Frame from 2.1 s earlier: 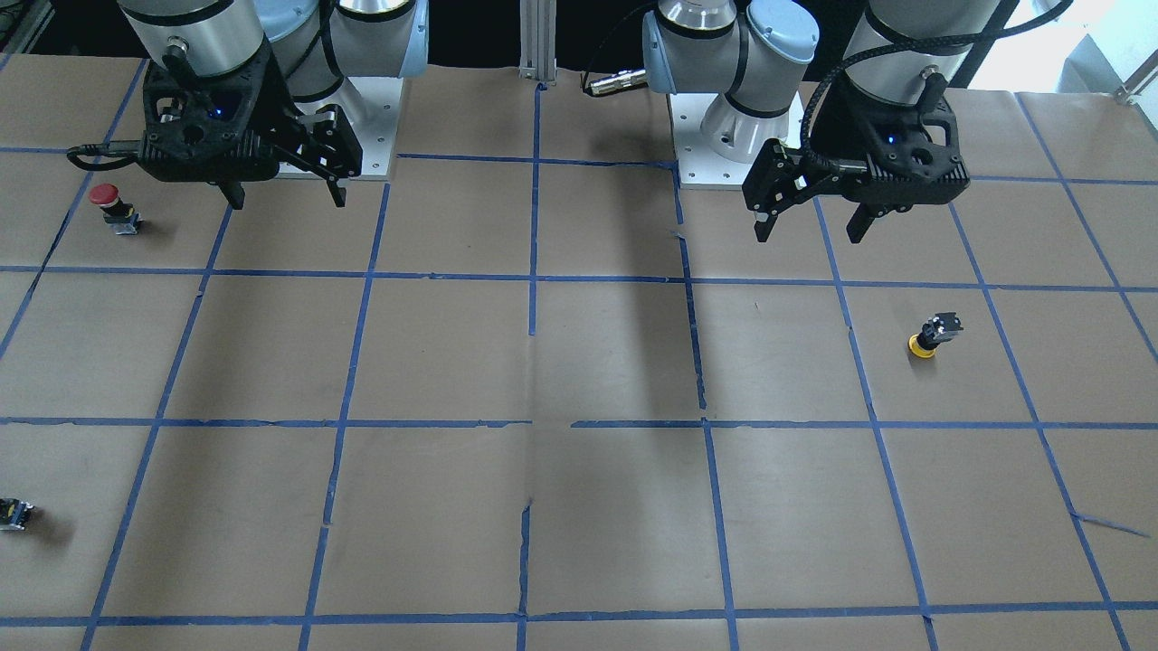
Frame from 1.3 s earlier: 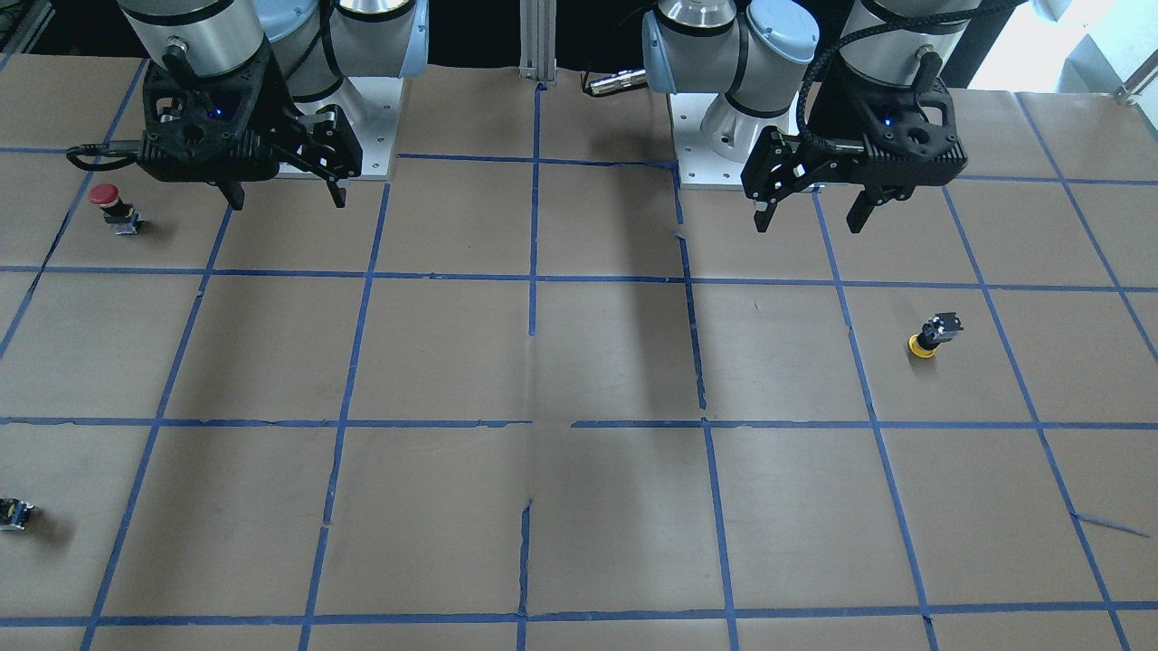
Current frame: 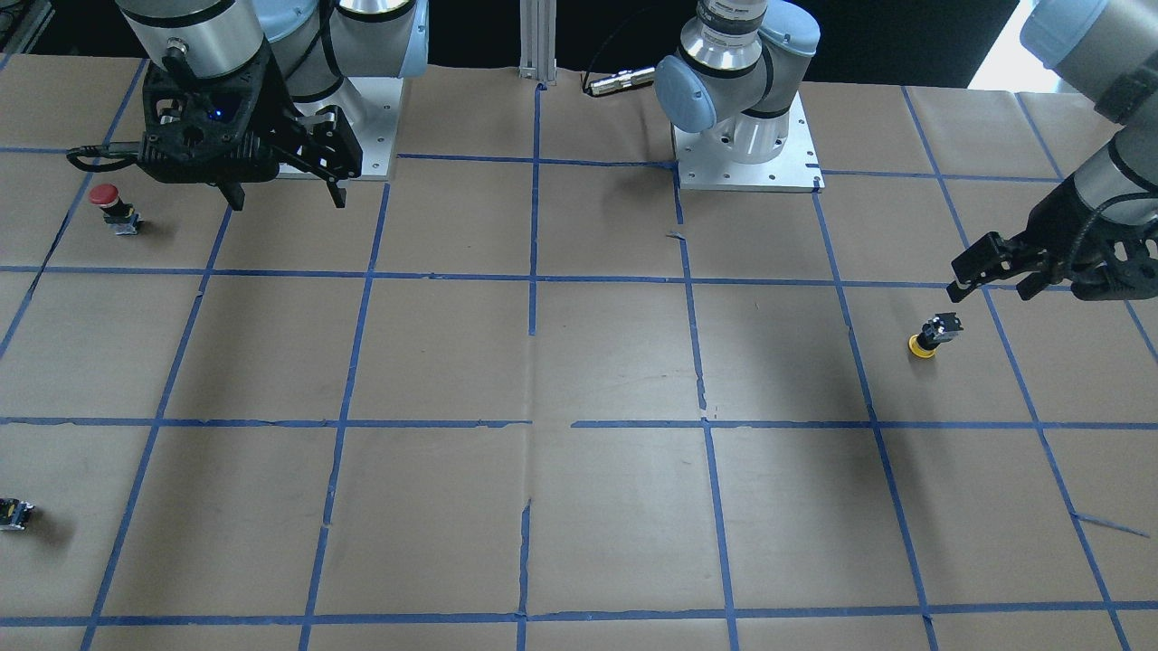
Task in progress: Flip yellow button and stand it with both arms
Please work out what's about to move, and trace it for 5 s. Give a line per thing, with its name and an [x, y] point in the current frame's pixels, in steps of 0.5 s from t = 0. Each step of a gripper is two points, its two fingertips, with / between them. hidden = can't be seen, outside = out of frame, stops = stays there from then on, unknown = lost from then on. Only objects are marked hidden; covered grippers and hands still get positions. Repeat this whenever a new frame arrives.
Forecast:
yellow push button: [934, 335] [934, 335] [934, 335] [934, 335] [934, 335] [919, 334] [858, 332] [762, 301] [640, 249] [545, 192] [491, 156]
robot's left gripper: [1015, 294]/[952, 296] [998, 312]/[942, 308] [964, 333]/[910, 327] [967, 340]/[916, 336] [954, 334]/[917, 332] [948, 333]/[924, 330] [904, 334]/[878, 329] [777, 304]/[759, 291] [652, 258]/[644, 234] [545, 197]/[545, 166] [491, 161]/[493, 128]
robot's right gripper: [338, 201]/[245, 204] [338, 200]/[245, 203] [338, 200]/[245, 203] [338, 200]/[245, 203] [338, 200]/[245, 203] [337, 200]/[245, 203] [337, 200]/[245, 203] [337, 200]/[244, 203] [304, 205]/[210, 205] [235, 191]/[163, 189] [247, 131]/[235, 150]

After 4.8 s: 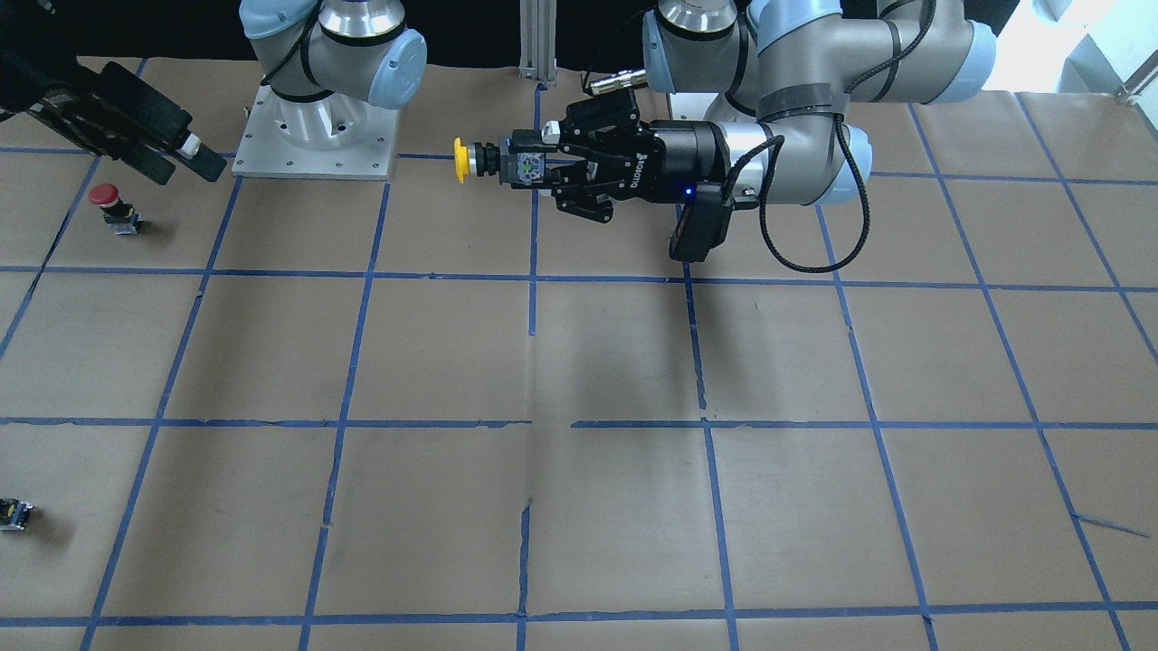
yellow push button: [499, 163] [483, 150] [470, 138] [464, 130] [460, 124] [460, 123] [459, 121] [458, 118] [423, 132] [376, 151] [303, 178]
robot's left gripper: [509, 173]/[511, 141] [484, 156]/[486, 123] [480, 151]/[482, 117] [469, 140]/[472, 106] [468, 138]/[471, 103] [467, 136]/[470, 100] [467, 133]/[470, 98] [467, 127]/[469, 91] [479, 150]/[486, 69] [538, 194]/[527, 125] [625, 246]/[583, 206]
robot's right gripper: [223, 171]/[179, 176] [261, 105]/[267, 133] [331, 109]/[331, 132] [392, 112]/[383, 128] [408, 104]/[398, 123] [422, 103]/[412, 120] [441, 102]/[430, 118] [442, 106]/[434, 117] [440, 106]/[432, 117] [395, 134]/[380, 143] [271, 177]/[240, 182]

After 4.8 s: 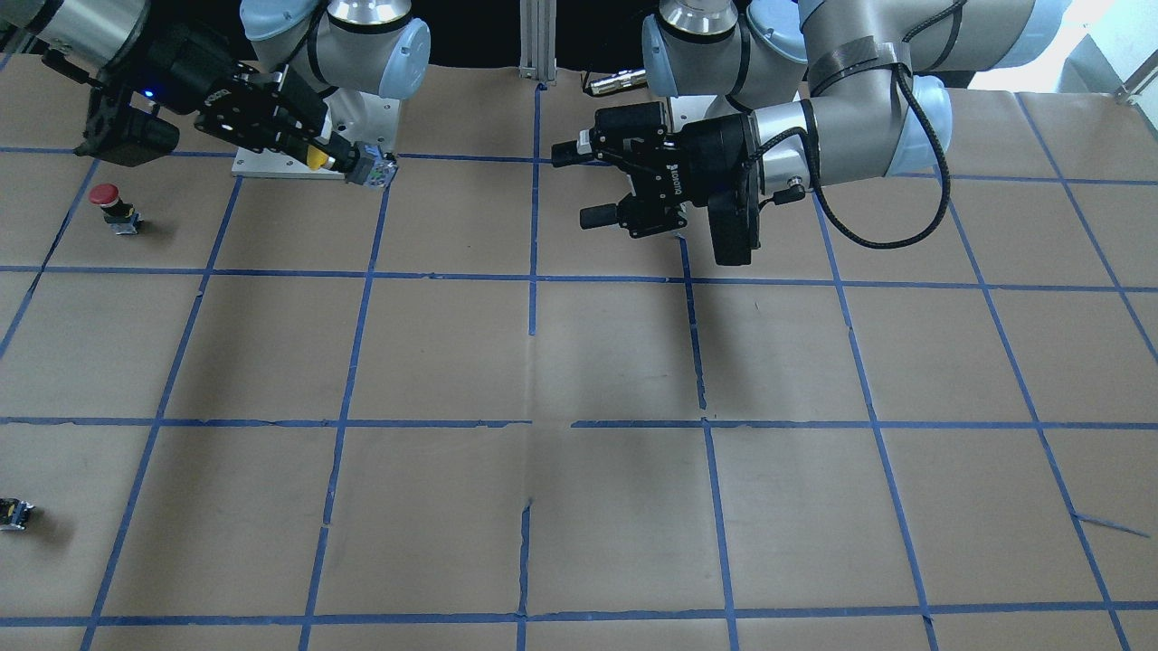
yellow push button: [353, 161] [254, 195] [154, 230] [91, 255] [65, 271] [46, 285] [50, 298] [55, 311] [59, 322] [65, 323] [71, 324]
robot's left gripper: [579, 217]/[553, 161] [681, 274]/[626, 248] [781, 284]/[709, 274] [815, 270]/[736, 268] [811, 270]/[732, 269] [822, 277]/[740, 276] [828, 278]/[745, 278] stops
robot's right gripper: [342, 155]/[319, 162] [206, 210]/[168, 215] [159, 246]/[122, 259] [82, 237]/[50, 256] [58, 252]/[37, 277] [42, 273]/[35, 298] [46, 294]/[47, 315] [52, 312]/[60, 329] [49, 314]/[62, 329] [57, 311]/[74, 330] [2, 297]/[22, 336]

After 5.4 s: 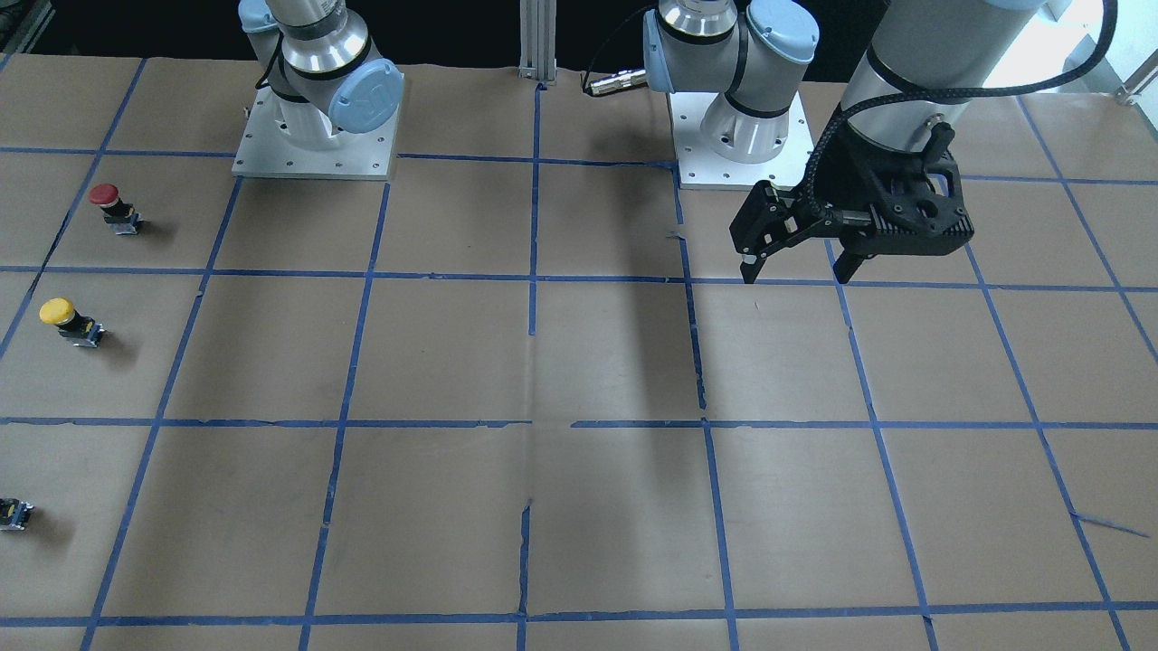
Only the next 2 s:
robot's right gripper: outside outside [193, 236]/[129, 310] [313, 227]/[225, 280] [352, 227]/[254, 249]

